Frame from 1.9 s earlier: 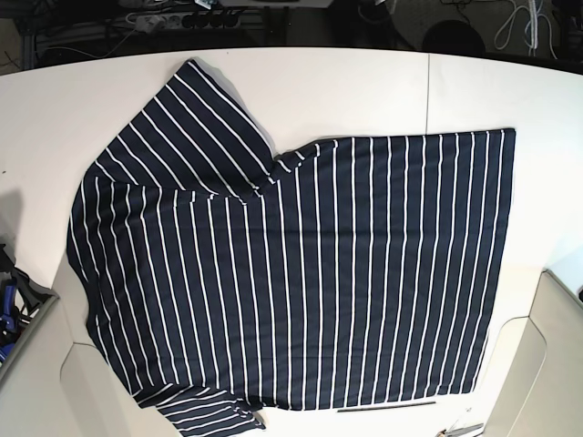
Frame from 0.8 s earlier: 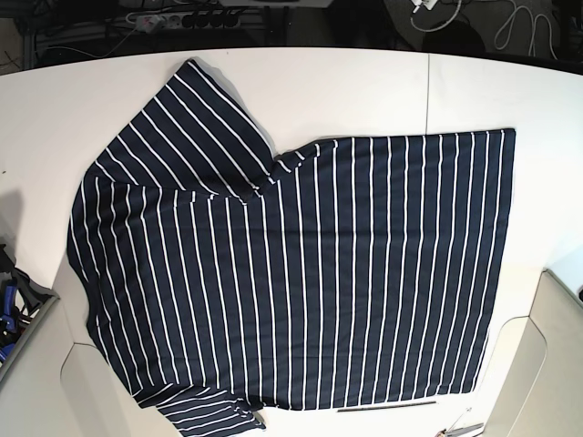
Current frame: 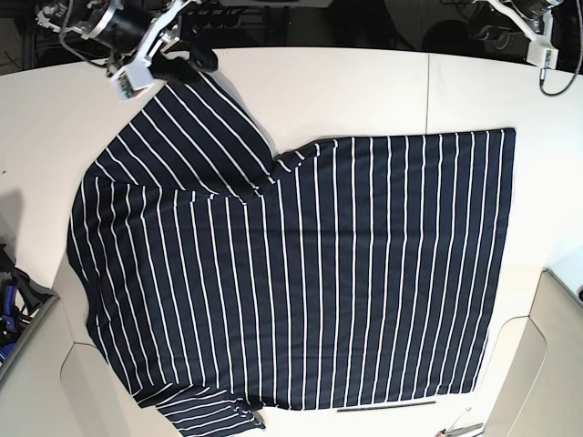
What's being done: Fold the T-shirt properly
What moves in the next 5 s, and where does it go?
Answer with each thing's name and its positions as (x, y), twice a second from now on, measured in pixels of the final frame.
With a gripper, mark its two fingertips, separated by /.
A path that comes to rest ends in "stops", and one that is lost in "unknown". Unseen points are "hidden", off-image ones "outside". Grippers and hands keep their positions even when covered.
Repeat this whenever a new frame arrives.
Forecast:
navy striped T-shirt: (284, 262) (284, 262) (284, 262) (284, 262) (284, 262) (282, 260) (282, 260) (281, 259) (280, 258) (277, 252) (276, 250)
robot's left gripper: (479, 39)/(466, 36) (503, 70)/(474, 64) (544, 127)/(518, 127) (528, 141)/(508, 147) (489, 137)/(469, 139) (483, 137)/(463, 138) (482, 137)/(463, 137) (482, 136)/(462, 137) (467, 125)/(464, 125) (472, 124)/(471, 124) (480, 145)/(479, 144)
robot's right gripper: (212, 66)/(196, 76) (140, 130)/(114, 134) (137, 109)/(113, 110) (161, 118)/(138, 114) (168, 122)/(145, 118) (154, 120)/(131, 115) (130, 121)/(108, 114) (161, 114)/(140, 107) (174, 105)/(174, 105) (150, 99)/(149, 99) (131, 108)/(131, 108)

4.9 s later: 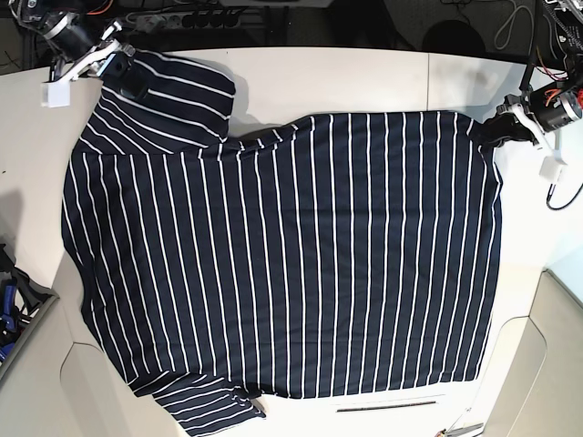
navy striped T-shirt: (275, 244) (278, 273) (280, 298) (283, 302) (283, 302) (284, 303) (284, 303) (284, 303) (284, 304) (285, 303) (283, 282)
robot's left gripper: (480, 139)/(478, 139) (504, 183)/(502, 183) (515, 232)/(512, 231) (497, 263)/(494, 262) (503, 261)/(491, 260) (526, 257)/(512, 261) (517, 225)/(499, 234) (507, 222)/(485, 232) (483, 228)/(473, 232) (485, 241)/(483, 242) (491, 222)/(489, 222)
robot's right gripper: (138, 97)/(138, 97) (109, 178)/(108, 178) (82, 246)/(81, 246) (102, 290)/(102, 290) (126, 284)/(125, 284) (105, 291)/(86, 284) (70, 240)/(54, 228) (80, 226)/(64, 211) (109, 237)/(96, 226) (110, 225)/(109, 224) (99, 207)/(99, 206)

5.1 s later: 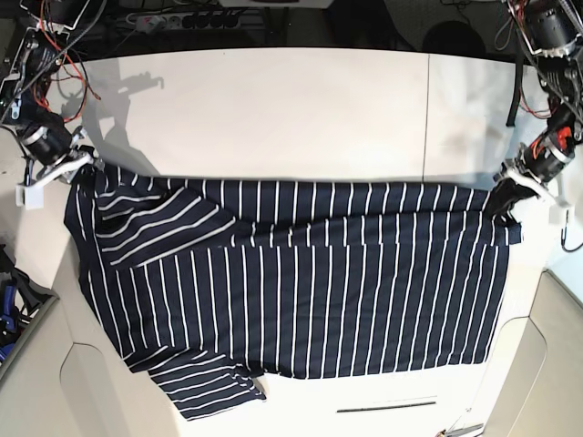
navy striped T-shirt: (282, 277) (283, 236) (273, 219) (269, 207) stops
robot's left gripper: (491, 213)/(489, 213) (503, 165)/(501, 165) (490, 143)/(487, 143) (485, 121)/(481, 121) (515, 123)/(498, 123) (550, 137)/(533, 139) (557, 208)/(537, 206) (518, 253)/(494, 251) (516, 256)/(491, 263) (520, 256)/(496, 266) (498, 261)/(474, 270)
robot's right gripper: (98, 198)/(97, 197) (79, 165)/(79, 165) (52, 142)/(52, 142) (50, 132)/(50, 132) (38, 145)/(26, 140) (4, 195)/outside (38, 260)/(26, 252) (78, 295)/(59, 284) (78, 288)/(59, 277) (82, 274)/(63, 263) (83, 268)/(64, 257)

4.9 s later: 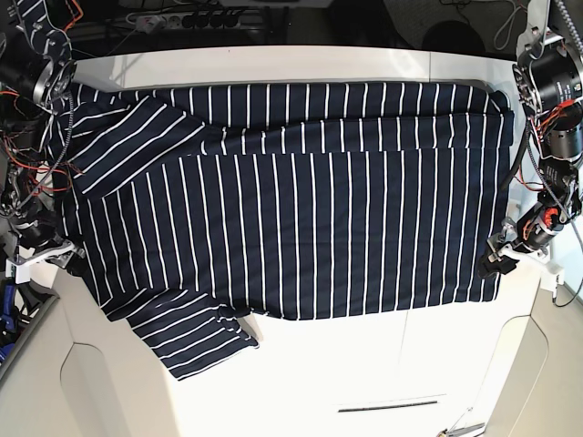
navy striped T-shirt: (271, 203) (271, 203) (271, 203) (271, 203) (271, 200) (271, 186) (269, 172) stops
robot's left gripper: (498, 261)/(475, 270) (492, 263)/(469, 273) (488, 265)/(464, 274) (475, 267)/(467, 269) (479, 282)/(477, 282) (497, 264)/(496, 264) (495, 218)/(494, 217) (492, 209)/(490, 209) stops
robot's right gripper: (83, 268)/(63, 257) (97, 274)/(77, 265) (126, 283)/(105, 275) (119, 276)/(112, 274) (104, 274)/(102, 273) (88, 266)/(87, 266) (92, 214)/(90, 214) (91, 211)/(70, 209) (43, 278)/(23, 269) (114, 278)/(93, 273) (153, 274)/(132, 269)

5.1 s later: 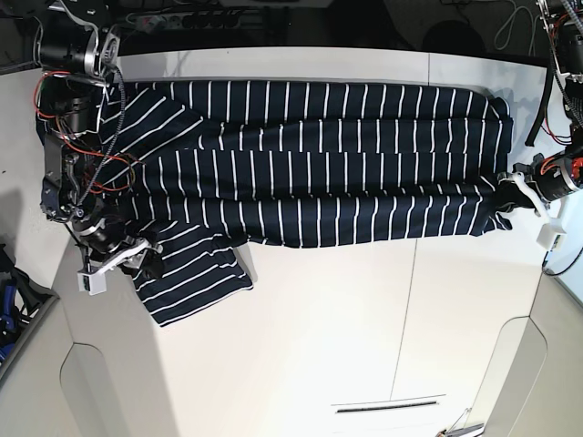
navy striped T-shirt: (267, 169) (268, 168) (271, 157) (273, 145) (274, 138) stops
robot's left gripper: (492, 208)/(490, 208) (494, 210)/(492, 209) (515, 199)/(513, 199) (522, 164)/(520, 164) (516, 158)/(515, 157) (514, 165)/(497, 158) (562, 168)/(542, 166) (531, 143)/(506, 142) (523, 141)/(494, 137) (534, 137)/(504, 136) (527, 134)/(498, 133)
robot's right gripper: (158, 275)/(137, 270) (156, 270)/(155, 270) (148, 268)/(147, 269) (126, 214)/(125, 214) (127, 158)/(126, 158) (142, 147)/(119, 144) (78, 185)/(57, 181) (107, 180)/(107, 180) (129, 158)/(129, 158) stops

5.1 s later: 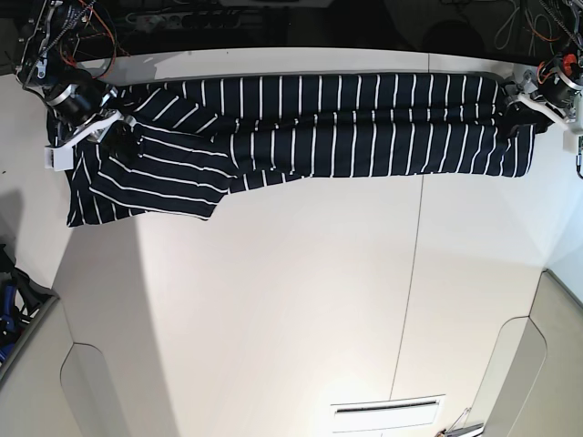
navy striped T-shirt: (276, 137) (274, 137) (273, 140) (257, 141) (236, 141) (216, 140) stops
robot's left gripper: (525, 134)/(496, 134) (498, 130)/(494, 130) (506, 155)/(503, 154) (459, 176)/(456, 174) (318, 139)/(315, 135) (279, 150)/(259, 129) (252, 132)/(232, 107) (275, 144)/(254, 120) (276, 141)/(255, 118) (277, 142)/(256, 118) (307, 158)/(284, 137)
robot's right gripper: (129, 160)/(128, 160) (129, 160)/(129, 160) (122, 167)/(122, 167) (124, 170)/(118, 168) (124, 171)/(118, 169) (124, 172)/(117, 170) (97, 200)/(79, 198) (64, 190)/(40, 186) (77, 174)/(55, 167) (101, 171)/(78, 167) (91, 167)/(89, 166)

